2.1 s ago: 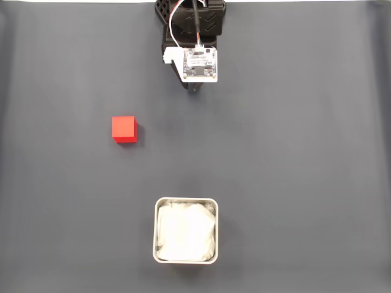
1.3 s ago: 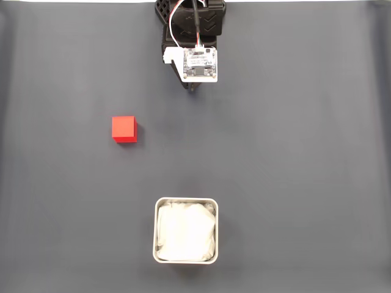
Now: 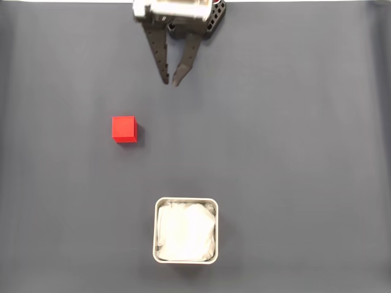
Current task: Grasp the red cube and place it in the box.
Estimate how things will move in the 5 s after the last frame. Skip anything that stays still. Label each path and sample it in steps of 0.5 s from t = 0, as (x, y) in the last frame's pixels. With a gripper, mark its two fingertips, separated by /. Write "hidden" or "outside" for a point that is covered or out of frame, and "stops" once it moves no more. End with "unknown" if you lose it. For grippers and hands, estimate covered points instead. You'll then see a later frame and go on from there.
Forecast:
black robot gripper: (167, 84)/(175, 85) (144, 85)/(155, 91) (121, 86)/(135, 96) (110, 95)/(133, 110) (105, 106)/(136, 125) (101, 110)/(136, 130) (105, 114)/(144, 134) (108, 118)/(148, 140) (109, 121)/(151, 143) (111, 123)/(154, 145) (113, 124)/(156, 145)

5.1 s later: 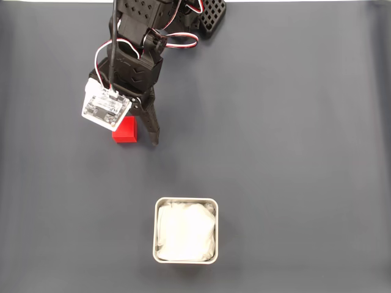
red cube: (125, 129) (125, 129) (125, 130) (127, 131) (129, 131) (130, 131) (129, 132) (129, 137) (134, 148) (144, 163) (161, 185)
black robot gripper: (114, 124)/(156, 145) (114, 124)/(157, 146) (115, 125)/(159, 146) (116, 126)/(160, 145) (118, 127)/(156, 144) (120, 127)/(146, 140) (119, 128)/(143, 140) (118, 131)/(145, 143) (122, 145)/(150, 155) (131, 162)/(162, 171) (145, 185)/(178, 192)

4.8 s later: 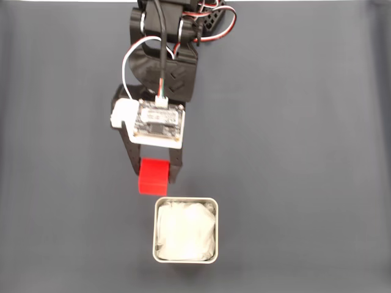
red cube: (154, 176) (172, 199) (186, 214) (189, 222) (189, 224) (190, 225) (193, 226) stops
black robot gripper: (139, 176)/(171, 183) (155, 198)/(189, 204) (170, 215)/(203, 219) (173, 222)/(206, 227) (173, 224)/(206, 229) (173, 225)/(215, 228) (173, 229)/(252, 220) (173, 231)/(247, 222) (174, 229)/(205, 229) (178, 200)/(190, 203) (183, 154)/(191, 156)

